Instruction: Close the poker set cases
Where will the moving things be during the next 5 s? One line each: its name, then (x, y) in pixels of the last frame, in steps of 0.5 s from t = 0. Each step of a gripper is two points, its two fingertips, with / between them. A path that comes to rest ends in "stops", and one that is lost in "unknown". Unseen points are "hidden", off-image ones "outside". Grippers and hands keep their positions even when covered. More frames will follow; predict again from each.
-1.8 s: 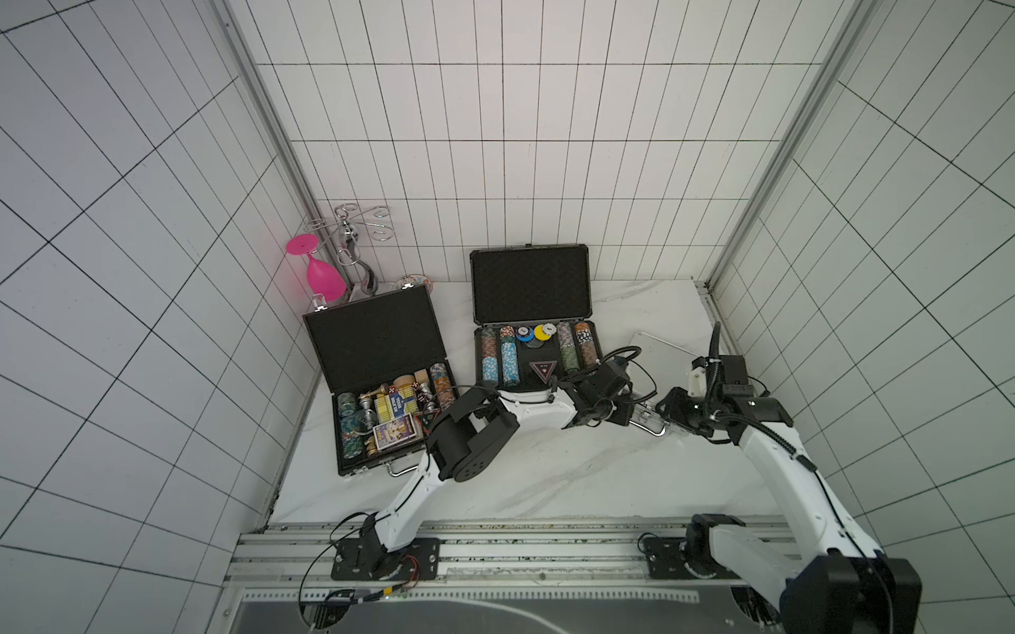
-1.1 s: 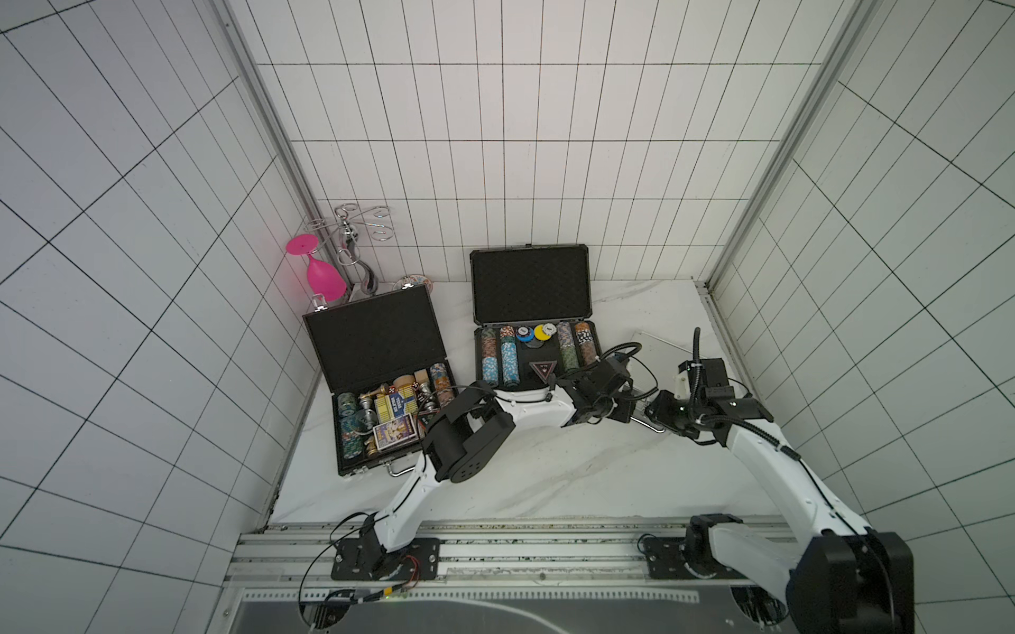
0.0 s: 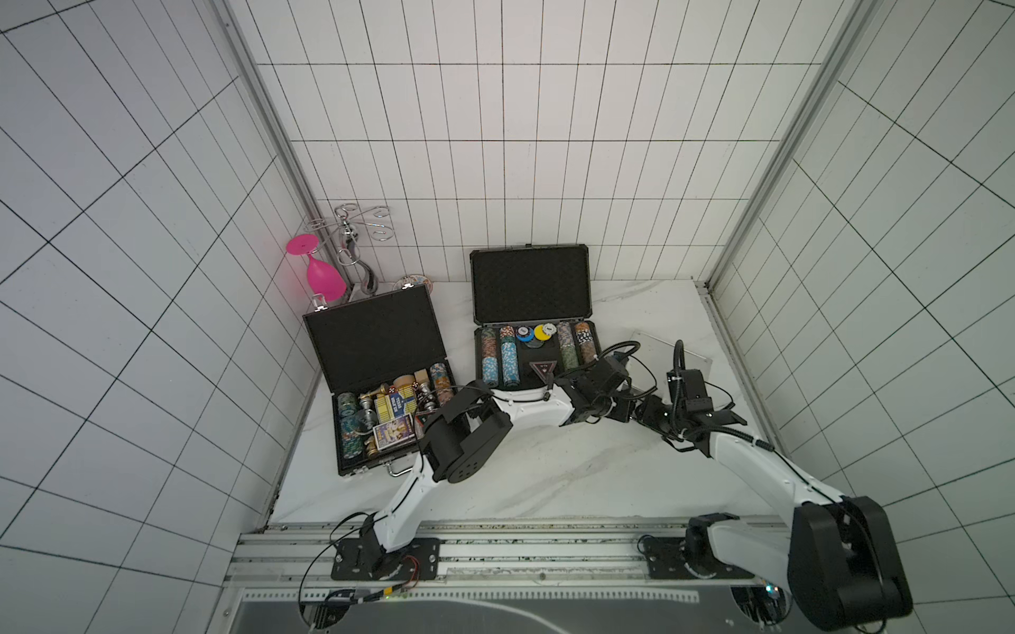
left gripper: (638, 399)/(633, 412) (638, 399)/(633, 412) (638, 399)/(633, 411) (638, 400)/(633, 412) (638, 401)/(633, 414) (641, 398)/(636, 410) (645, 394)/(640, 405) (648, 384)/(643, 395) stops
right gripper: (631, 412)/(638, 401) (634, 414)/(641, 404) (639, 415)/(645, 406) (639, 415)/(645, 406) (639, 415)/(645, 406) (644, 415)/(650, 407) (647, 416)/(653, 408) (646, 418)/(652, 411) (649, 417)/(654, 410) (654, 409)/(660, 402) (662, 398)/(668, 390)

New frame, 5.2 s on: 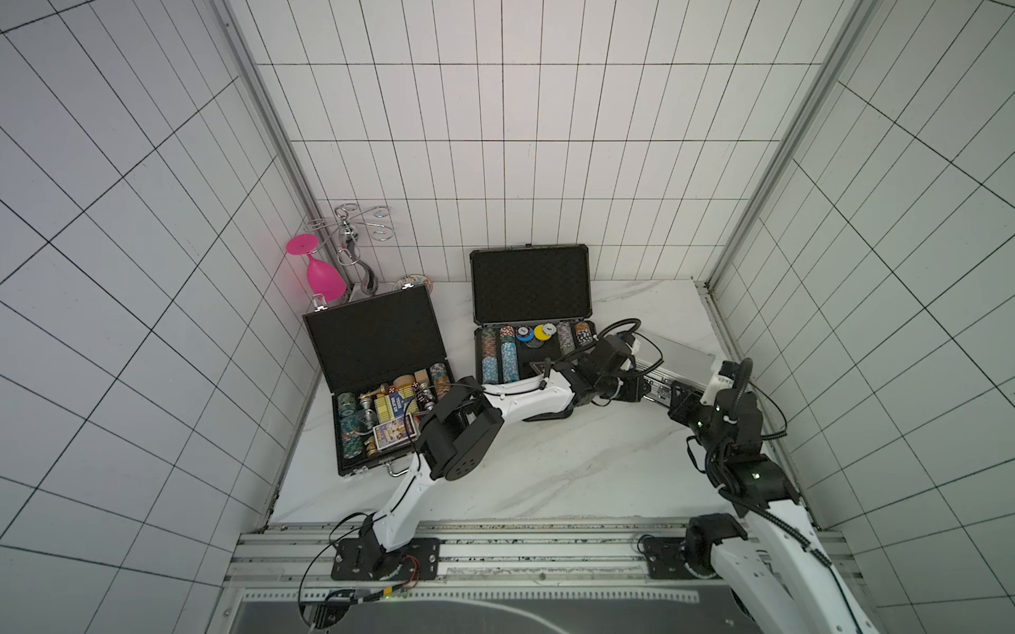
left gripper: (652, 384)/(647, 395) (645, 400)/(640, 411) (640, 411)/(635, 422) (642, 396)/(638, 406) (639, 383)/(635, 392) (633, 375)/(630, 385) (630, 372)/(627, 382) (624, 372)/(621, 382) (622, 372)/(619, 382) (625, 375)/(622, 385) (631, 380)/(628, 390)
right gripper: (668, 391)/(674, 382) (665, 391)/(672, 383) (662, 392)/(670, 386) (658, 402)/(665, 395) (652, 411)/(659, 404) (647, 419)/(654, 411) (643, 423)/(649, 415) stops

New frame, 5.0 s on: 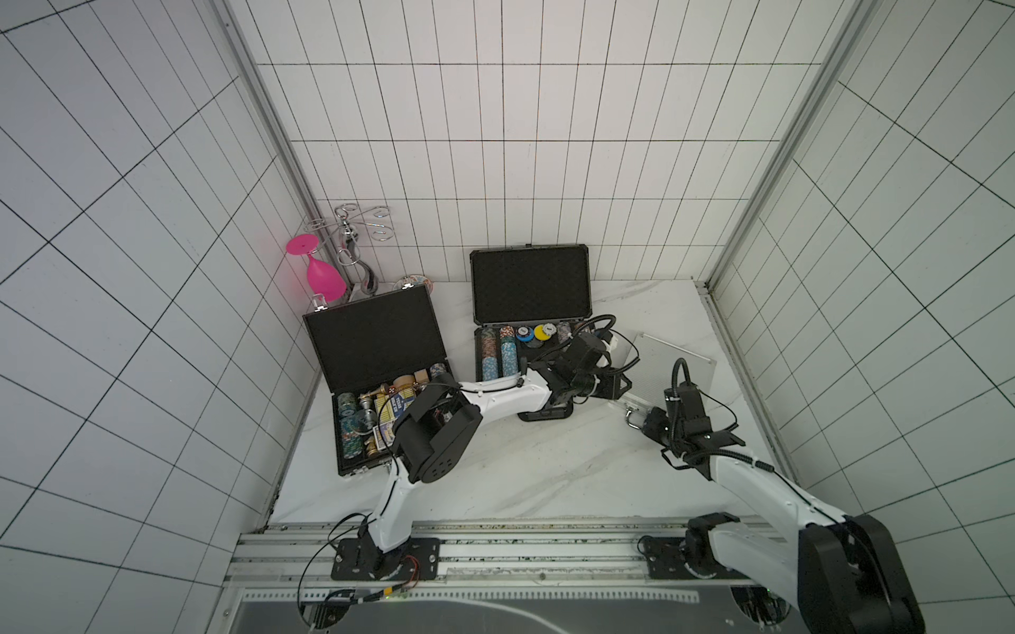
left gripper: (631, 380)/(628, 390) (630, 379)/(626, 388) (630, 379)/(626, 388) (636, 400)/(632, 409) (642, 414)/(637, 421) (648, 412)/(643, 418) (653, 404)/(649, 411) (653, 409)/(649, 414) (660, 417)/(655, 423) stops
right gripper: (639, 425)/(645, 415) (639, 425)/(645, 415) (638, 425)/(644, 415) (643, 420)/(649, 411) (648, 415)/(654, 407) (655, 403)/(661, 395) (661, 385)/(668, 377) (655, 393)/(661, 385) stops

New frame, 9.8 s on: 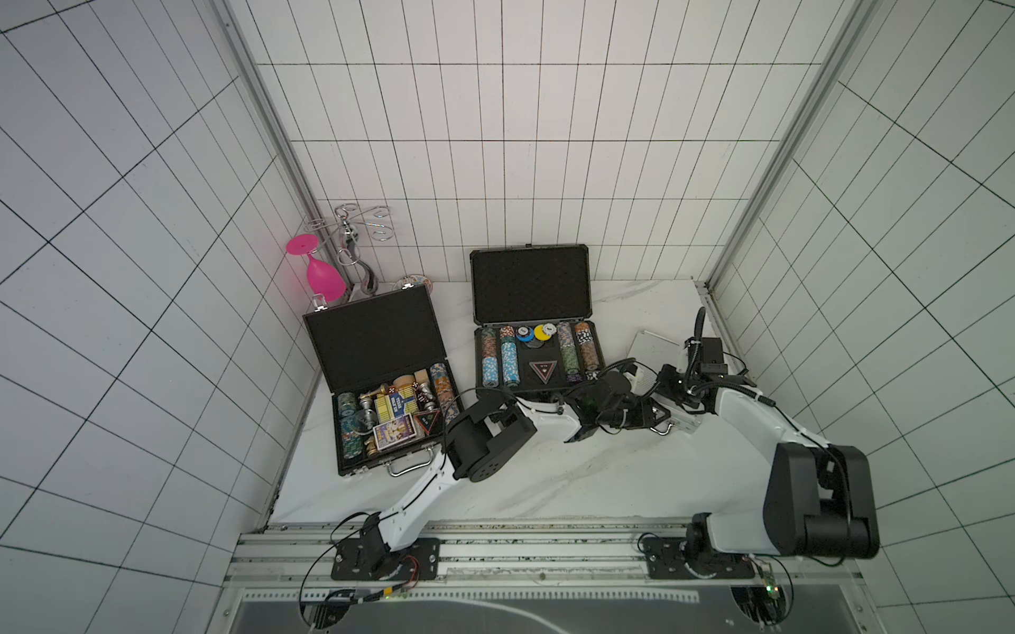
left gripper: (671, 412)/(668, 418) (671, 412)/(668, 418) (671, 412)/(668, 418) (671, 405)/(666, 412) (664, 403)/(659, 410) (659, 407)/(653, 415) (655, 410)/(647, 420) (656, 407)/(649, 419) (655, 407)/(648, 420) (650, 405)/(644, 418) (645, 403)/(640, 417)

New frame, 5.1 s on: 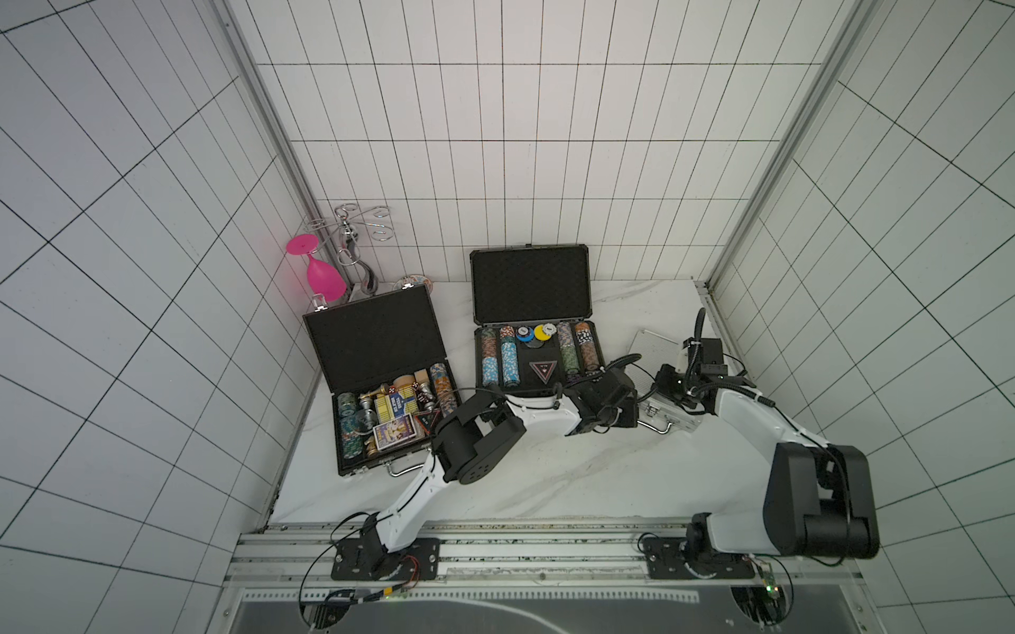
left gripper: (644, 403)/(639, 417) (622, 378)/(618, 392) (614, 363)/(609, 375) (614, 354)/(609, 365) (621, 356)/(615, 365) (634, 371)/(628, 380) (641, 381)/(634, 389) (647, 392)/(641, 399) (630, 381)/(624, 388) (606, 363)/(601, 372) (585, 349)/(580, 360)
right gripper: (650, 391)/(657, 382) (657, 394)/(663, 385) (666, 396)/(672, 388) (676, 397)/(682, 389) (684, 397)/(690, 390) (688, 389)/(694, 383) (691, 371)/(697, 365) (694, 354)/(700, 347) (682, 366)/(687, 357) (667, 385)/(669, 372) (653, 399)/(653, 384)

